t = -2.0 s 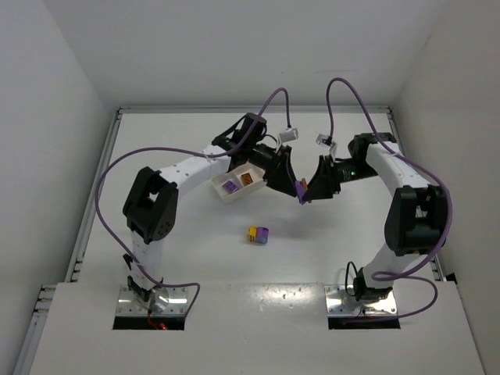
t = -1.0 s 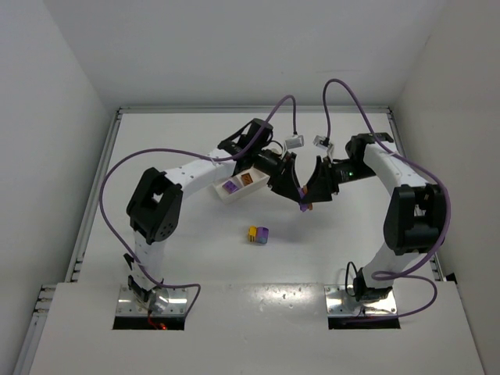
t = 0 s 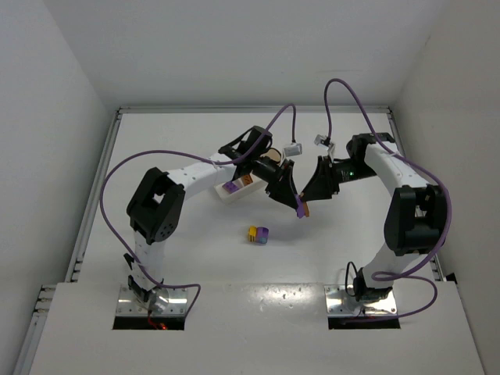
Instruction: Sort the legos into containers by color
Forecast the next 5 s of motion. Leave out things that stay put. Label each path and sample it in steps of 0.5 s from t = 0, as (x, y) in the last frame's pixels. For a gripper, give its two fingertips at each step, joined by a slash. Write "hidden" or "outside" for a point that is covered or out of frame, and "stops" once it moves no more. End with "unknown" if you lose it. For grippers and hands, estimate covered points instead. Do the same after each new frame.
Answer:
flat purple lego: (299, 206) (298, 205) (298, 203) (298, 202) (297, 202) (296, 202) (276, 197) (246, 189) (228, 185) (225, 187) (223, 189)
flat brown lego: (305, 205) (303, 203) (303, 201) (303, 200) (302, 199) (302, 200) (304, 199) (307, 198) (309, 197) (308, 194) (306, 186)
robot's left gripper: (300, 203)/(299, 207) (298, 201)/(297, 205) (297, 200)/(296, 204) (298, 198)/(297, 202) (297, 198)/(296, 201) (296, 198)/(295, 202) (283, 205)/(282, 210) (252, 179)/(256, 186) (228, 170)/(234, 175) (223, 179)/(230, 184) (219, 175)/(237, 187)

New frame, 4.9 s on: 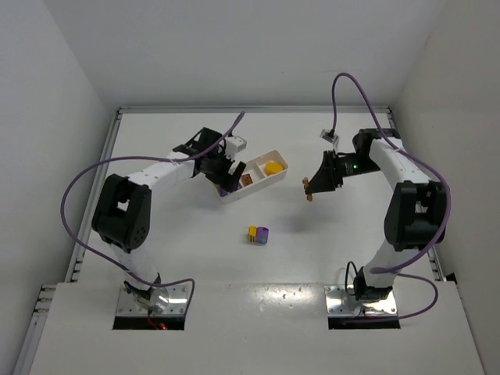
flat brown lego: (308, 189) (293, 168) (261, 166) (251, 176) (249, 179) (248, 178) (248, 178) (248, 178) (248, 178) hidden hidden
yellow lego with black stripes: (252, 234) (252, 234) (252, 234) (252, 234) (252, 234) (252, 234) (252, 234) (255, 234) (266, 211) (275, 205) (275, 201)
rounded purple lego with blue print: (262, 235) (262, 235) (262, 235) (262, 235) (262, 235) (262, 235) (262, 235) (264, 235) (276, 212) (285, 203) (288, 202)
robot's left gripper: (219, 175)/(237, 188) (222, 146)/(241, 161) (201, 142)/(219, 150) (200, 146)/(216, 153) (207, 157)/(218, 168) (241, 210)/(243, 230) (255, 222)/(253, 243) (257, 228)/(256, 237) (269, 204)/(269, 212) (277, 202)/(277, 208) (278, 202)/(277, 208)
robot's right gripper: (306, 191)/(306, 189) (290, 169)/(292, 167) (255, 165)/(259, 162) (247, 172)/(252, 169) (244, 169)/(254, 162) (308, 168)/(324, 158) (328, 179)/(346, 174) (330, 181)/(346, 177) (309, 201)/(315, 195) (291, 206)/(291, 195) (281, 207)/(281, 202)

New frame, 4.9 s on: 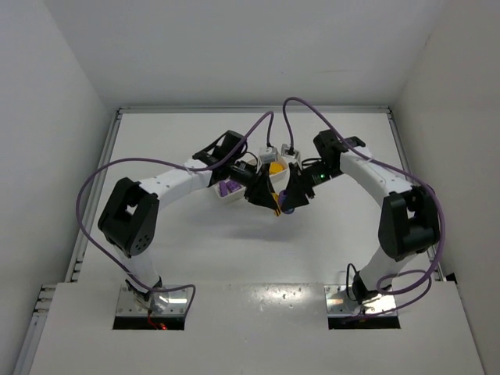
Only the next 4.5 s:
yellow lego with black stripes: (276, 204) (266, 183) (264, 166) stops
rounded purple lego with blue print: (286, 202) (301, 196) (312, 190) (313, 189) (284, 184) (250, 180) (230, 181) stops
robot's left gripper: (279, 202)/(278, 207) (264, 196)/(265, 201) (264, 153)/(269, 159) (264, 154)/(276, 164) (230, 127)/(246, 135) (178, 146)/(198, 153) (173, 151)/(194, 157) (173, 153)/(195, 159) (180, 157)/(202, 163) (197, 166)/(218, 176)
robot's right gripper: (281, 208)/(281, 203) (294, 199)/(295, 194) (307, 193)/(310, 187) (308, 192)/(311, 187) (288, 187)/(291, 183) (237, 184)/(240, 180) (221, 182)/(225, 177) (219, 185)/(228, 176) (243, 143)/(257, 130) (317, 183)/(336, 176)

